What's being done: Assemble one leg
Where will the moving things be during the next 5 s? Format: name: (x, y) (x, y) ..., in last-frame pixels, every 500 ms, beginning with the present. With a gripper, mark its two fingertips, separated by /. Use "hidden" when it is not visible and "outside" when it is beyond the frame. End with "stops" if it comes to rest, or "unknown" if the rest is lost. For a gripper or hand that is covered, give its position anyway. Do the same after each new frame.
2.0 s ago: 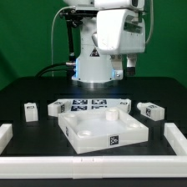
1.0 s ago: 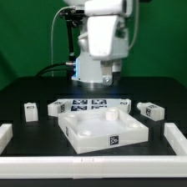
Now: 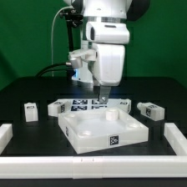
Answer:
white square tabletop: (102, 129) (102, 129) (102, 129) (102, 129) (102, 129) (101, 131) (101, 131) (102, 133) (105, 134) (115, 137) (130, 142)
gripper: (102, 101)/(96, 94) (103, 106)/(93, 97) (98, 111)/(90, 101) (95, 122)/(87, 110) (93, 120)/(89, 113) (91, 117)/(90, 116) (91, 117)/(90, 116) (103, 119)/(103, 118) (104, 119)/(104, 118) (113, 123)/(113, 122) (125, 127)/(125, 126)

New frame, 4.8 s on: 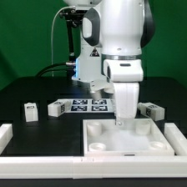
white square tabletop: (125, 141) (136, 143) stops
gripper: (119, 126)/(119, 125) (130, 127)/(130, 126) (131, 130)/(129, 123) (132, 132)/(128, 122) (132, 123)/(130, 114) (136, 112)/(136, 105) (131, 112)/(145, 106) (141, 110)/(161, 105) (152, 109)/(170, 103) (153, 106)/(171, 100) (147, 108)/(165, 101)

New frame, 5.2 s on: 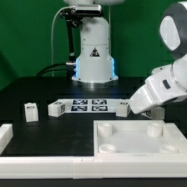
white table leg with tags: (152, 111) (152, 111) (152, 111) (152, 106) (152, 99) (154, 94) (156, 95) (144, 89) (142, 90) (149, 95) (150, 97)
gripper: (144, 111)/(162, 104) (143, 113)/(161, 106) (144, 113)/(159, 108) (147, 112)/(155, 109) (147, 109)/(155, 107) (148, 89)/(156, 86) (152, 96)/(161, 93) (134, 87)/(144, 85) (129, 88)/(139, 87) (141, 96)/(153, 94) (143, 97)/(154, 95)

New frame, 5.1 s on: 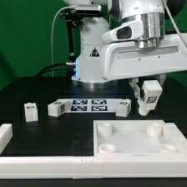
white square tabletop: (136, 143) (136, 143) (136, 143) (136, 143) (136, 143) (136, 143) (136, 143) (136, 143) (135, 142) (133, 142) (132, 143)
white table leg with tags: (150, 97) (160, 104) (160, 105) (165, 112) (172, 119) (179, 125) (176, 125) (174, 124) (174, 125) (171, 130) (167, 131)
gripper: (143, 97)/(155, 95) (151, 105)/(164, 103) (150, 106)/(163, 104) (157, 114)/(170, 111) (162, 116)/(175, 114) (172, 126)/(185, 123) (167, 125)/(181, 123) (165, 123)/(179, 120) (165, 126)/(178, 124) (161, 131)/(175, 129) (158, 132)/(172, 131)

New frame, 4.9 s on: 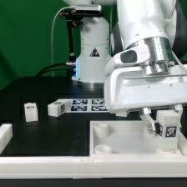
white square tabletop: (132, 143) (132, 143) (132, 143) (132, 143) (132, 143) (133, 143) (133, 143) (134, 143) stops
gripper: (158, 132)/(172, 131) (150, 134)/(180, 130) (150, 133)/(181, 129) (152, 126)/(184, 122) (151, 131)/(183, 123) (151, 133)/(182, 124) (160, 131)/(174, 127) (160, 130)/(177, 129) (166, 128)/(180, 131) (165, 126)/outside (158, 130)/outside

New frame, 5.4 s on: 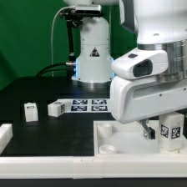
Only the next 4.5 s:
gripper: (153, 138)/(184, 129) (159, 137)/(176, 130) (161, 135)/(174, 132) (162, 133)/(177, 135) (164, 132)/(175, 137) (161, 130)/(181, 139) (154, 131)/outside (152, 134)/outside (154, 137)/(182, 128) (162, 134)/(175, 131)

